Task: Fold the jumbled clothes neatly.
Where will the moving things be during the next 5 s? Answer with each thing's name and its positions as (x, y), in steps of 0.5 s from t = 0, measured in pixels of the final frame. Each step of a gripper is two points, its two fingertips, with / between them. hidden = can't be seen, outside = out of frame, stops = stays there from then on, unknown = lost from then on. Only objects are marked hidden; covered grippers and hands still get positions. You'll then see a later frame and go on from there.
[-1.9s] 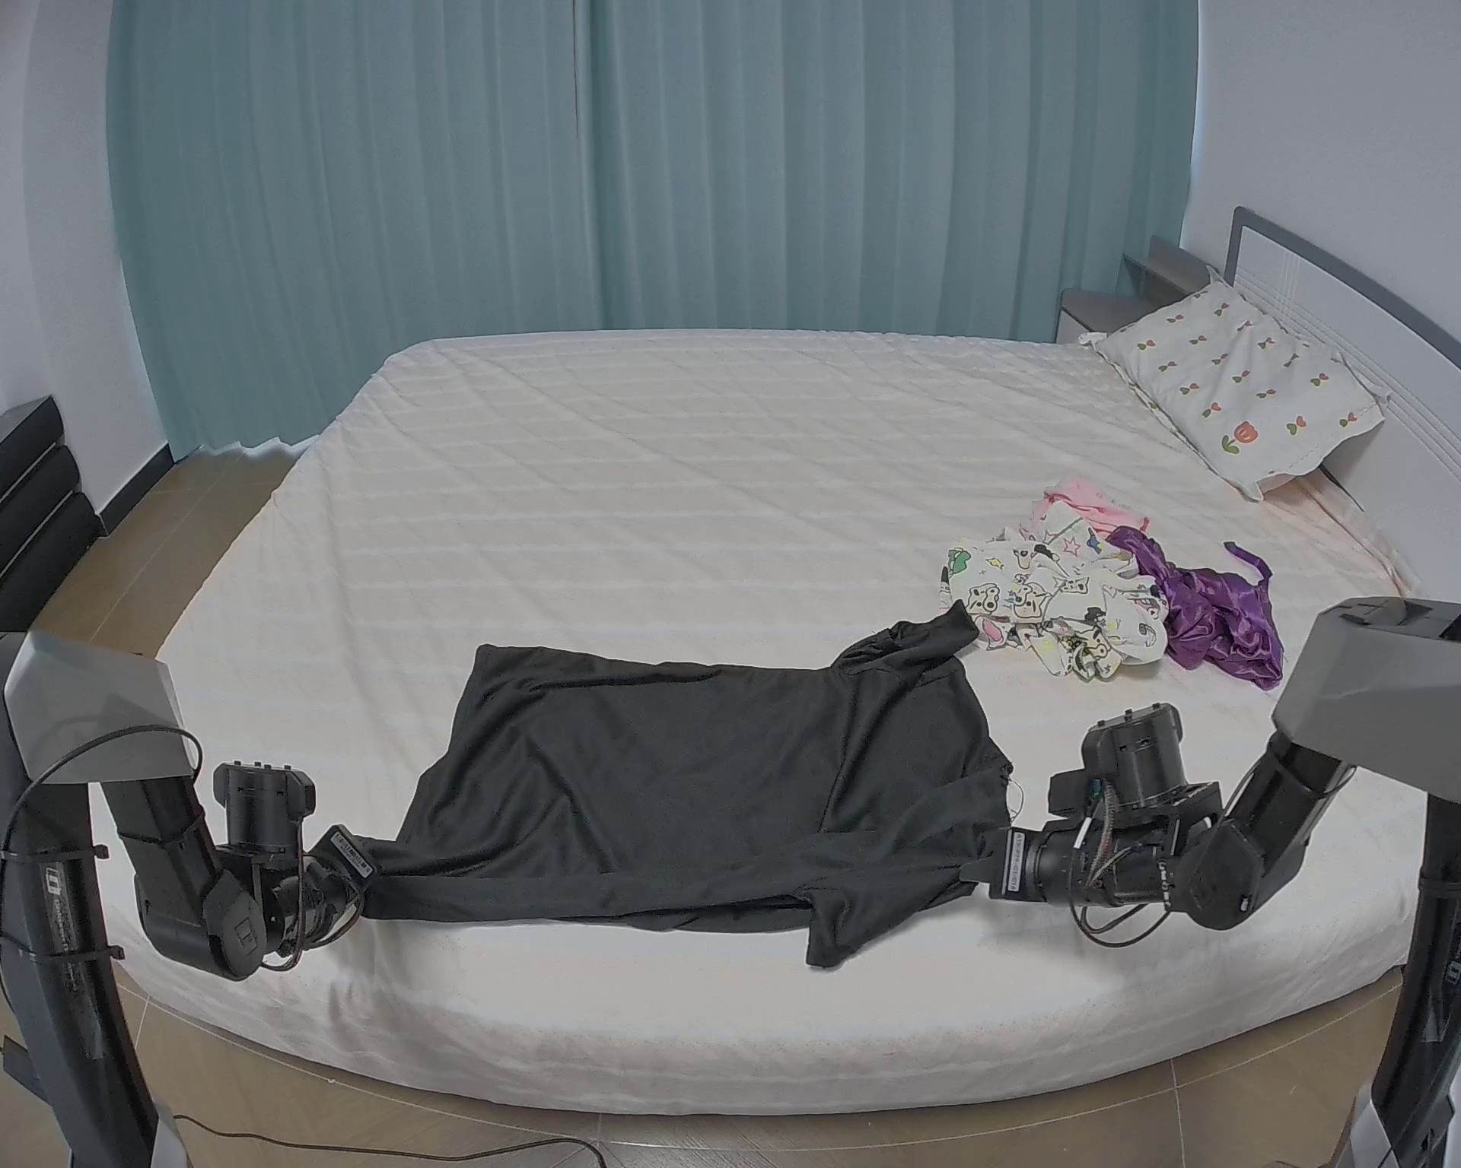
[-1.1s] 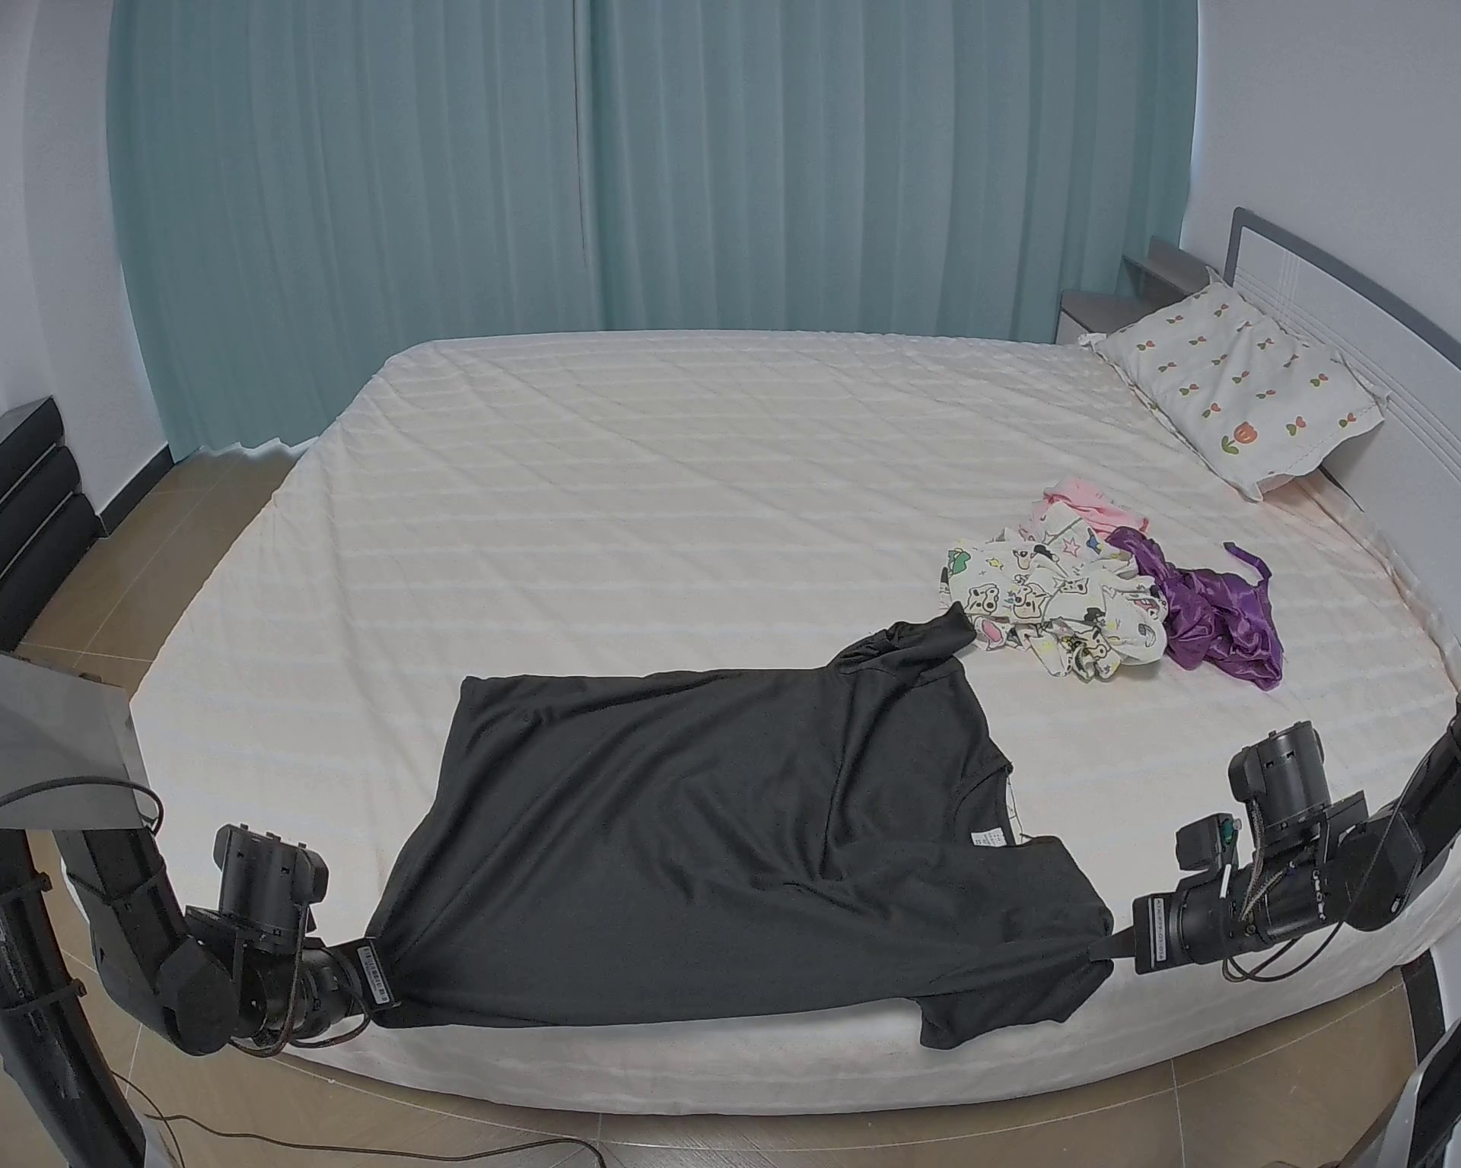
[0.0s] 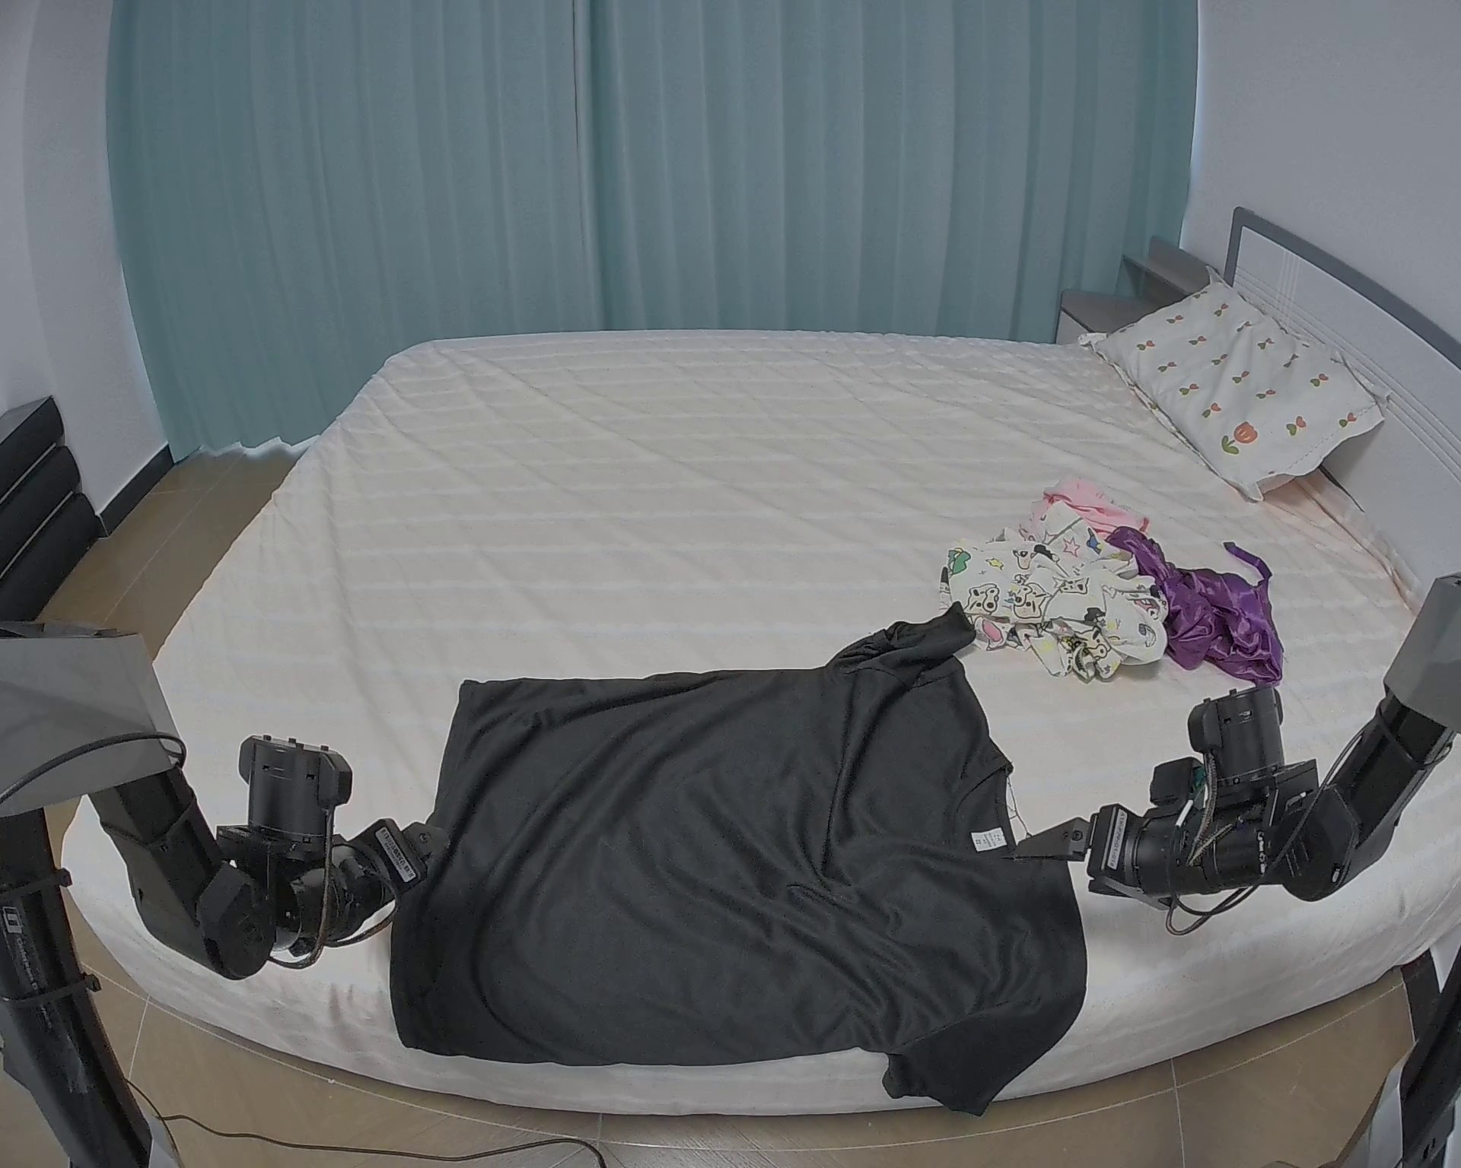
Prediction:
black T-shirt: (742, 867) (742, 881) (742, 932) (767, 948) (794, 967) (805, 996) (806, 1008) (804, 1005) (800, 995) stops
robot's left gripper: (363, 894)/(441, 841) (376, 914)/(453, 861) (377, 921)/(454, 869) (375, 922)/(452, 870) (386, 908)/(456, 847) (406, 881)/(478, 820) (448, 827)/(521, 773) (490, 804)/(494, 801) (464, 734)/(467, 731) (451, 731)/(454, 727) (450, 737)/(454, 734)
robot's right gripper: (1021, 849)/(1092, 882) (1001, 879)/(1071, 917) (1000, 882)/(1070, 922) (998, 884)/(1068, 923) (995, 882)/(1065, 921) (991, 887)/(1062, 924) (988, 889)/(1060, 926) (988, 881)/(1059, 919) (987, 767)/(1054, 815) (975, 717)/(1043, 764) (967, 701)/(1033, 746)

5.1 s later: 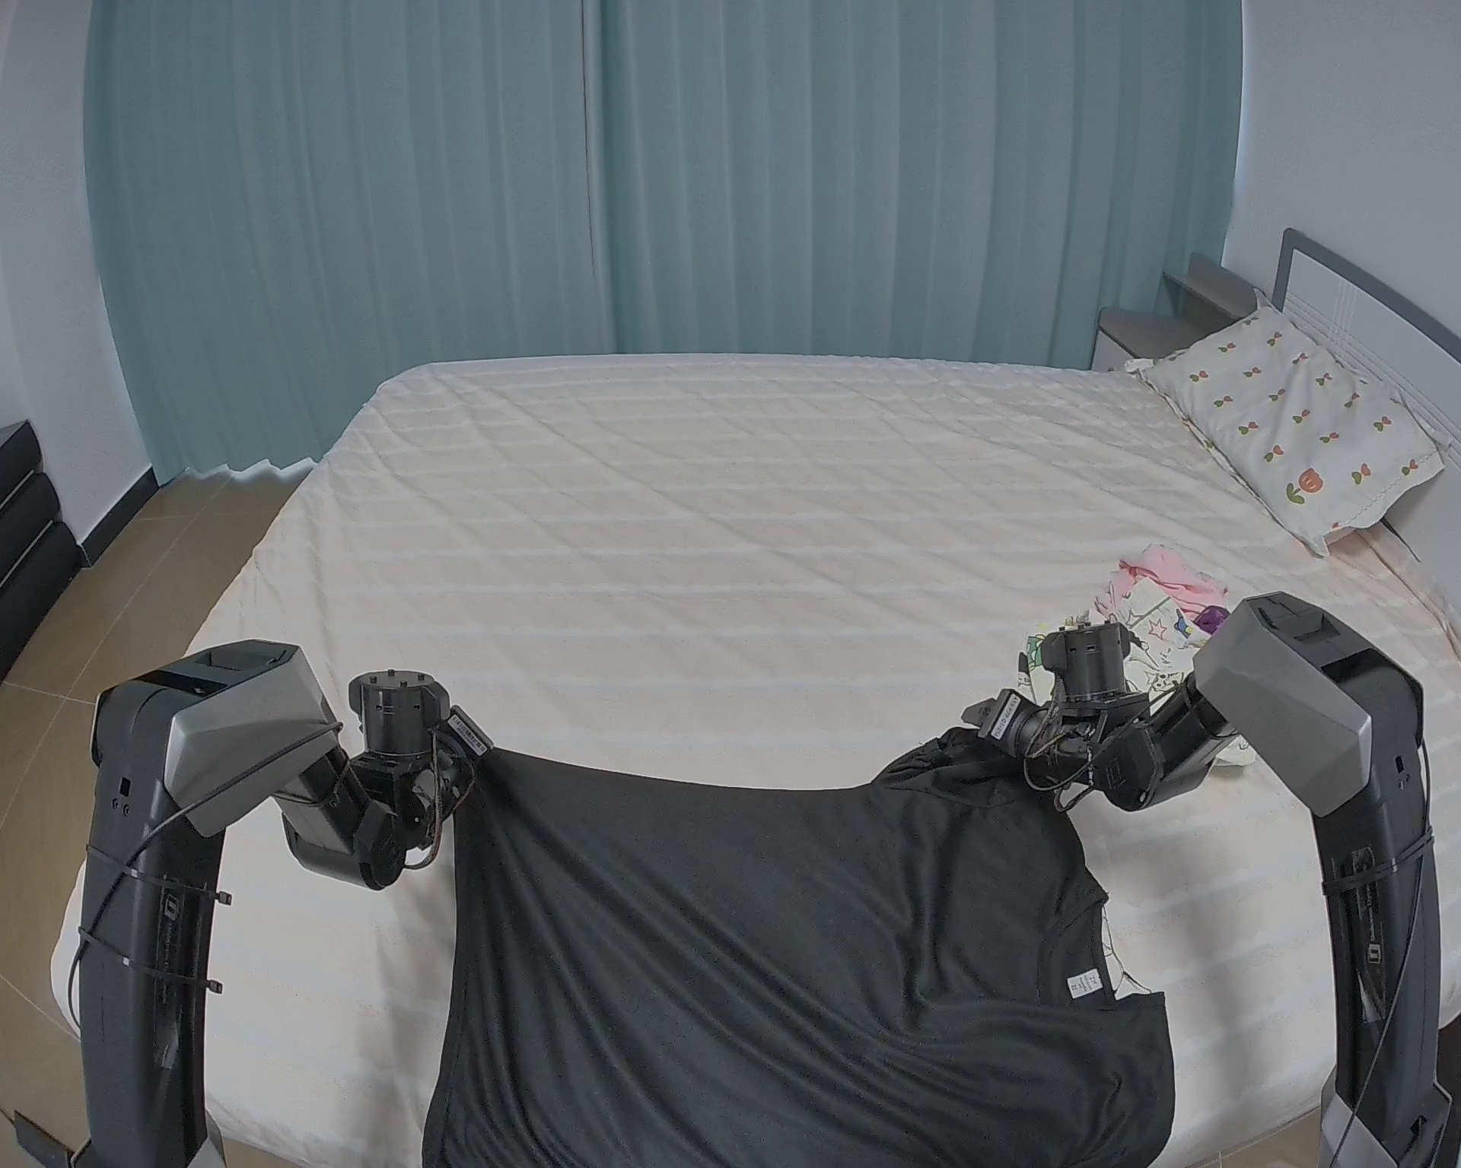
black T-shirt: (797, 992) (797, 983) (792, 954) (792, 965) (792, 965) (794, 931) (793, 869) (790, 838) (787, 832) stops
robot's left gripper: (450, 738)/(454, 735) (450, 739)/(454, 735) (446, 718)/(450, 715) (425, 757)/(482, 698) (409, 763)/(466, 697) (397, 821)/(460, 755) (407, 948)/(481, 892) (424, 971)/(500, 920) (438, 958)/(462, 946) (423, 994)/(428, 991) (412, 1008)/(417, 1007)
robot's right gripper: (969, 713)/(1023, 748) (998, 676)/(1002, 679) (1000, 640)/(1004, 643) (969, 653)/(1030, 699) (970, 680)/(1035, 726) (1019, 767)/(1086, 820) (1051, 820)/(1111, 882) (1043, 853)/(1103, 915) (1044, 858)/(1105, 917) (1069, 881)/(1142, 915) (1068, 888)/(1139, 917)

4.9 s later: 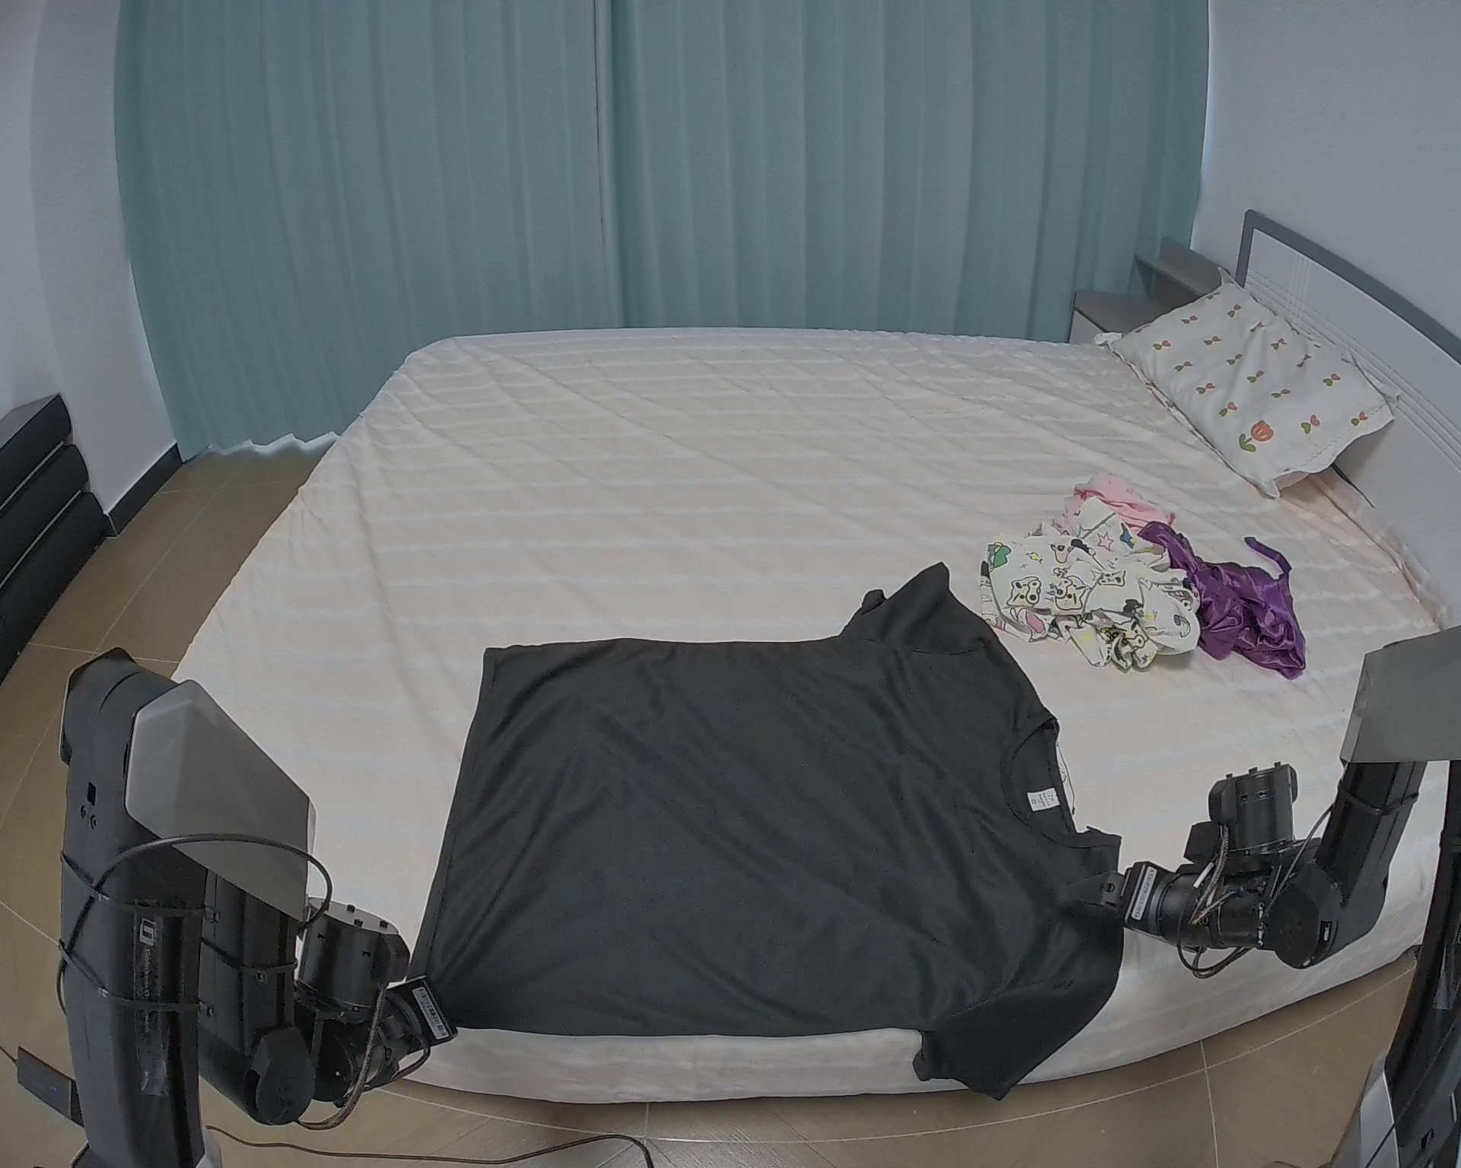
robot's left gripper: (412, 1008)/(417, 1006) (413, 997)/(419, 995) (414, 967)/(419, 964) (421, 955)/(425, 952) (421, 957)/(425, 954) (420, 958)/(425, 955) (421, 957)/(425, 955) (421, 957)/(426, 955) (421, 958)/(426, 955) (419, 953)/(423, 951) (404, 980)/(409, 978)
robot's right gripper: (1075, 890)/(1145, 919) (1085, 878)/(1095, 882) (1086, 786)/(1090, 788) (1057, 772)/(1121, 808) (1076, 852)/(1140, 886) (1035, 977)/(1111, 984) (1011, 1009)/(1094, 997) (999, 991)/(1080, 977) (1048, 987)/(1052, 986) (1107, 1012)/(1111, 1011) (1121, 1050)/(1125, 1049)

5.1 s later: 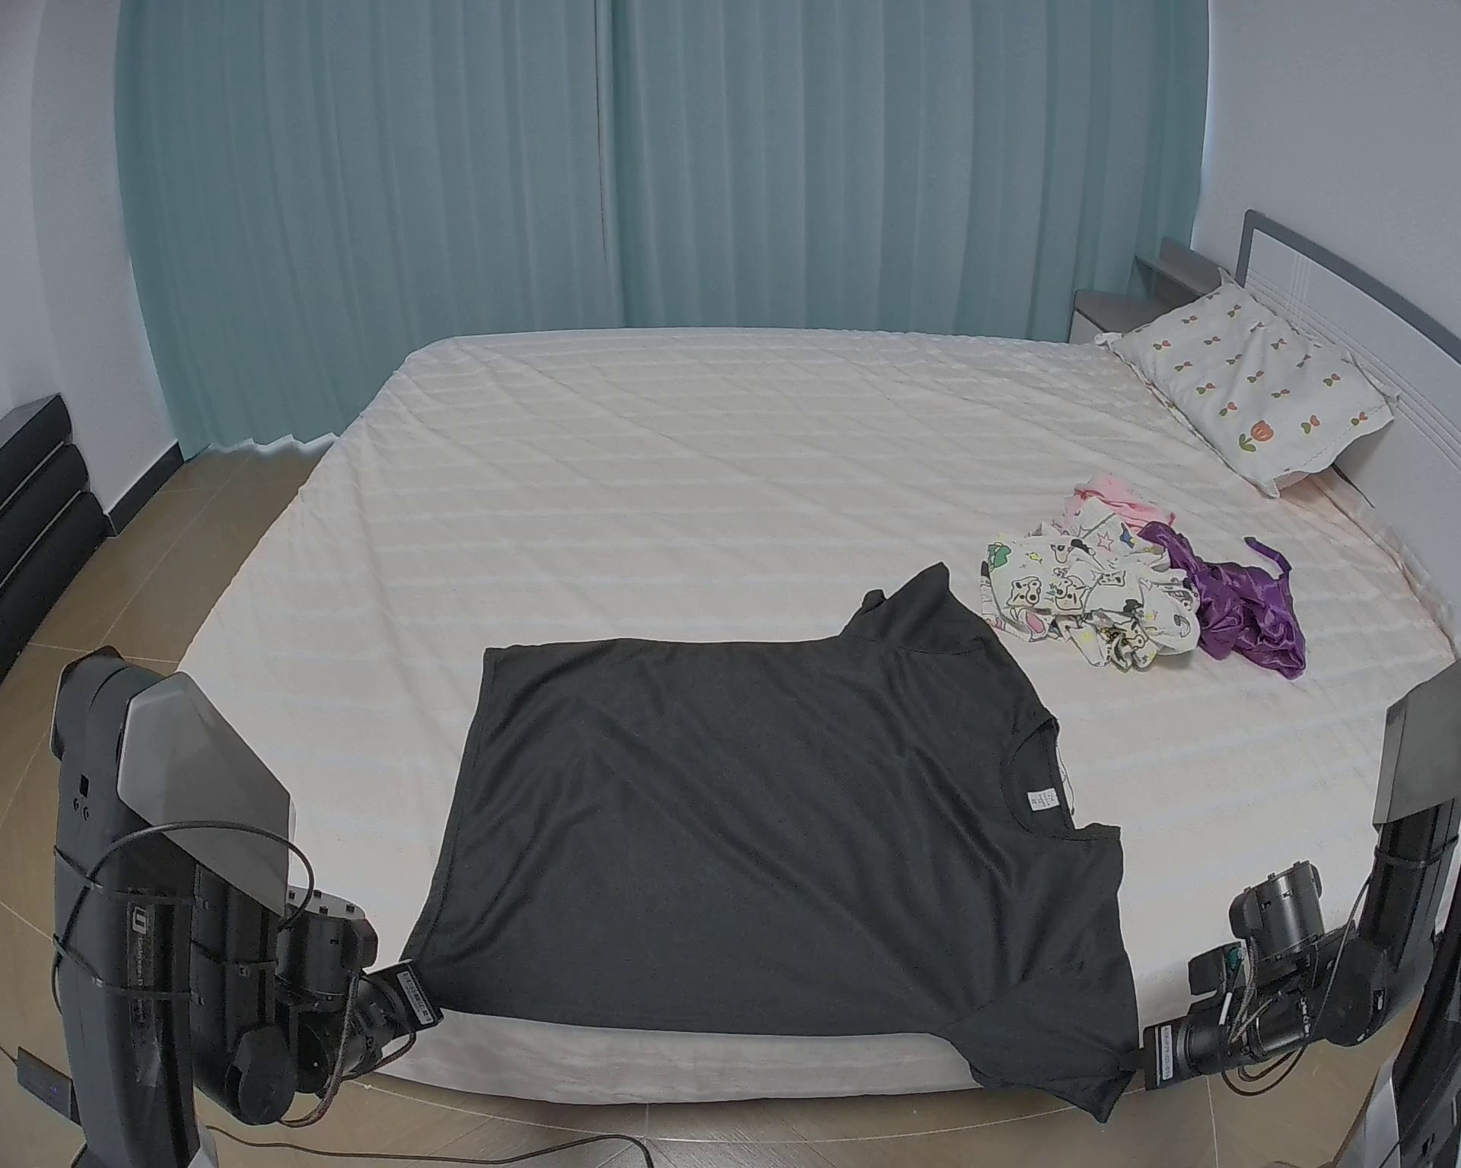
black T-shirt: (785, 835) (787, 846) (784, 861) (780, 868) (781, 855) (780, 824) (777, 804) stops
robot's left gripper: (401, 985)/(407, 984) (395, 992)/(401, 991) (391, 1030)/(397, 1029) (384, 1053)/(390, 1052) (388, 1005)/(394, 1005) (388, 925)/(393, 923) (401, 862)/(407, 860) (415, 813)/(421, 811) (416, 812)/(421, 809) (402, 815)/(408, 813) (375, 855)/(381, 853)
robot's right gripper: (1125, 1061)/(1129, 1060) (1137, 1093)/(1142, 1091) (1143, 1089)/(1148, 1088) (1150, 1092)/(1155, 1091) (1157, 1039)/(1162, 1037) (1150, 940)/(1155, 939) (1131, 868)/(1135, 868) (1101, 819)/(1106, 819) (1114, 814)/(1118, 814) (1147, 841)/(1151, 841) (1170, 859)/(1174, 858)

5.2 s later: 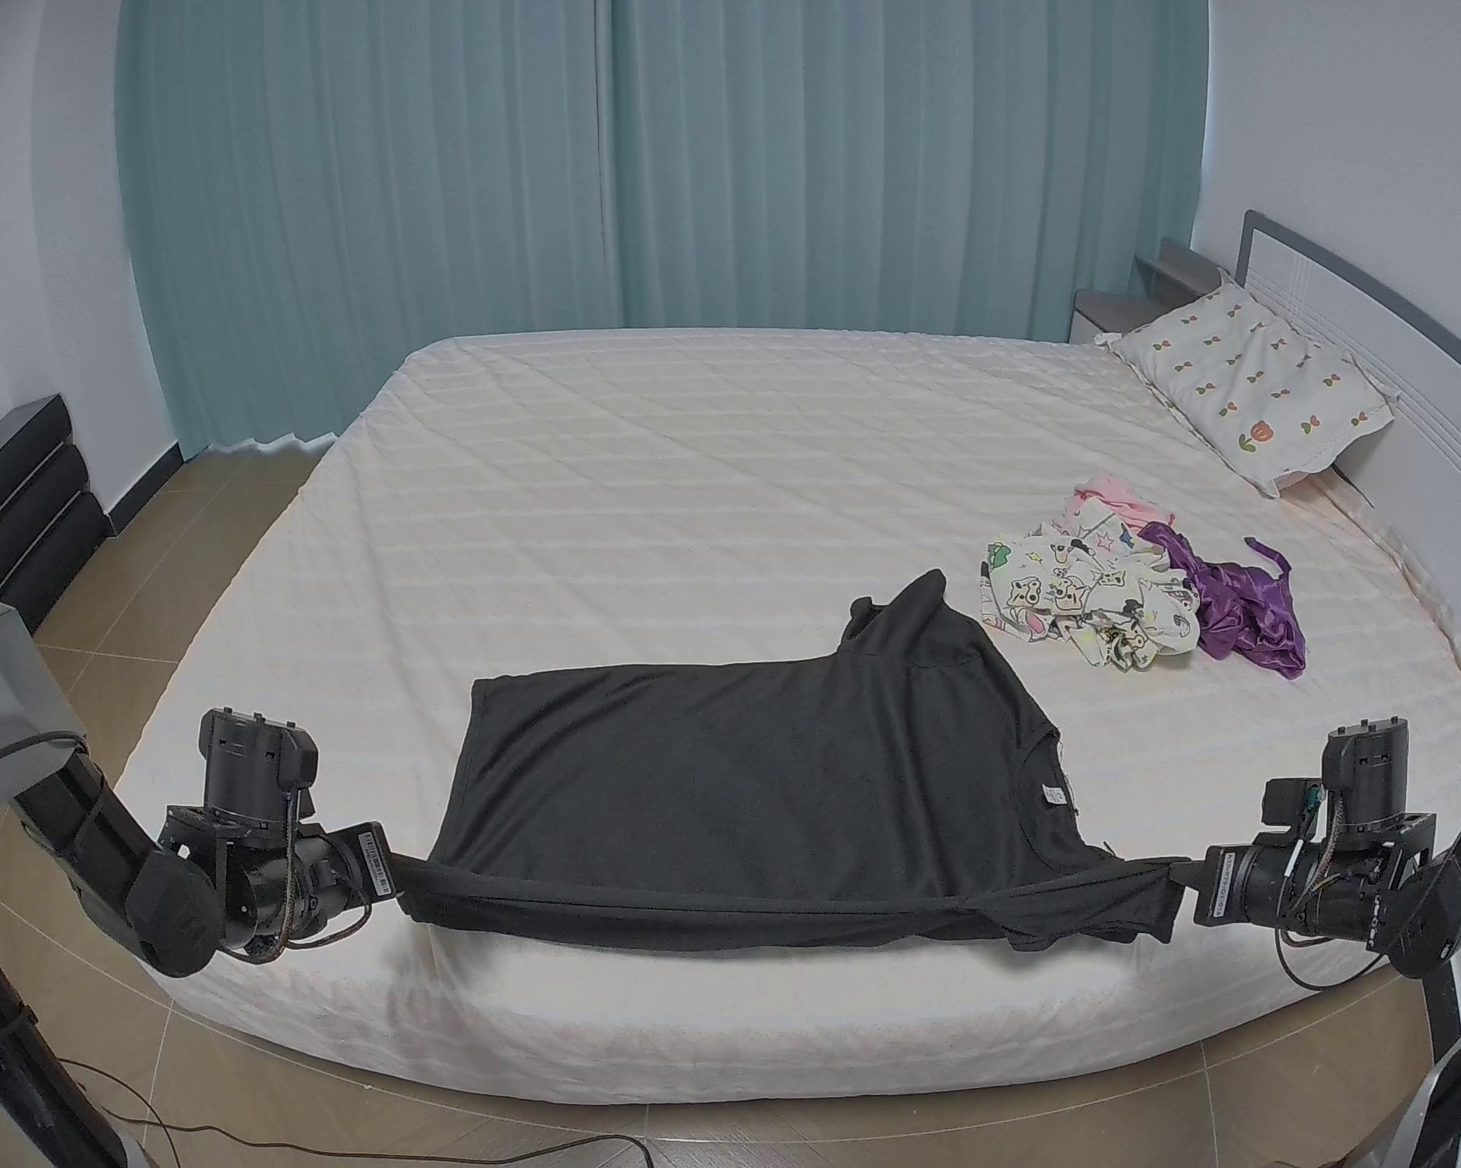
robot's left gripper: (369, 863)/(375, 861) (388, 824)/(394, 822) (413, 796)/(418, 794) (431, 799)/(437, 797) (399, 807)/(481, 771) (390, 852)/(455, 785) (398, 867)/(458, 798) (404, 886)/(465, 819) stops
robot's right gripper: (1177, 866)/(1181, 866) (1164, 832)/(1168, 832) (1134, 808)/(1138, 808) (1104, 805)/(1108, 805) (1048, 799)/(1124, 812) (1043, 803)/(1104, 862) (1014, 817)/(1075, 881) (1019, 800)/(1076, 865) (1021, 814)/(1055, 851) (1046, 839)/(1050, 843) (1016, 795)/(1076, 834)

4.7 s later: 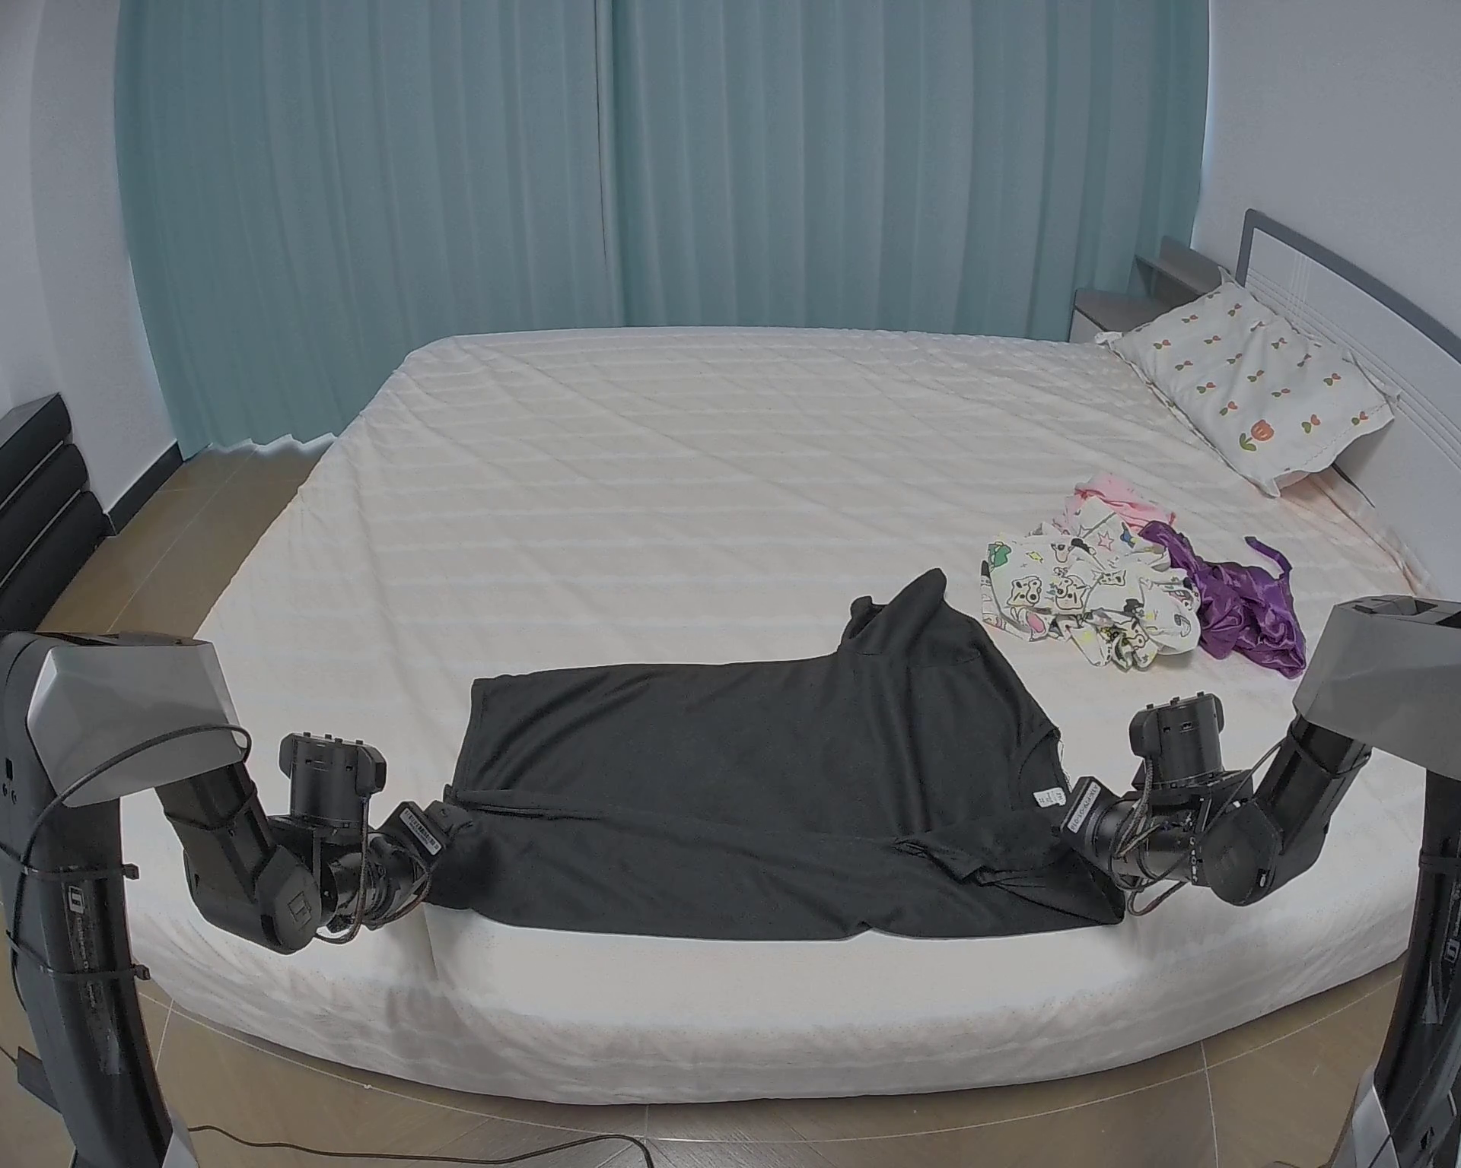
robot's right gripper: (1057, 829)/(1060, 832) (1004, 793)/(1075, 842) (1009, 809)/(1080, 857) (1007, 815)/(1072, 855) (1046, 852)/(1050, 854) (1055, 843)/(1059, 845) (1017, 821)/(1095, 848) (998, 833)/(1061, 852) (1041, 851)/(1046, 852) (1056, 848)/(1062, 850) (1014, 831)/(1095, 857)

